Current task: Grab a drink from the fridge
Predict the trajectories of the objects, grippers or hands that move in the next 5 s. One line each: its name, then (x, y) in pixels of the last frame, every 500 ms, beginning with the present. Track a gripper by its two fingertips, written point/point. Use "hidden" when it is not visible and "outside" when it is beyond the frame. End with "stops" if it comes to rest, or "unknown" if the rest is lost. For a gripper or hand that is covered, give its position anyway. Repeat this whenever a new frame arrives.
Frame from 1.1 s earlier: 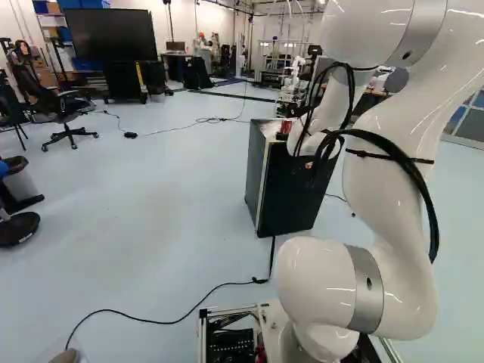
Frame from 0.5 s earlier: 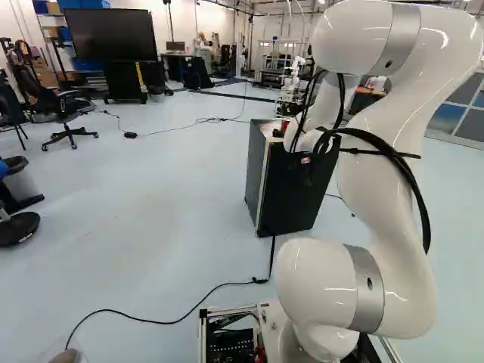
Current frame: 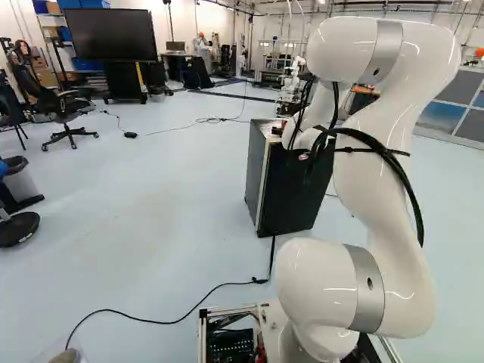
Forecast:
robot gripper: (274, 130)/(296, 132) (275, 129)/(297, 130) (277, 128)/(297, 129) (281, 127)/(293, 129) (285, 125)/(296, 126) (287, 122)/(297, 123) (286, 121)/(297, 123) (283, 121)/(294, 123) (279, 124)/(290, 125) (273, 129)/(285, 131) (267, 139)/(280, 140)

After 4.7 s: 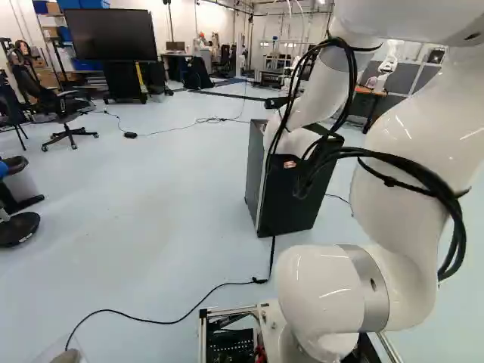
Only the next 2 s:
red drink can: hidden hidden (268, 152) (267, 161) (268, 164)
robot gripper: (270, 133)/(282, 135) (265, 143)/(278, 144) (261, 153)/(275, 154) (260, 161)/(274, 163) (260, 164)/(275, 166)

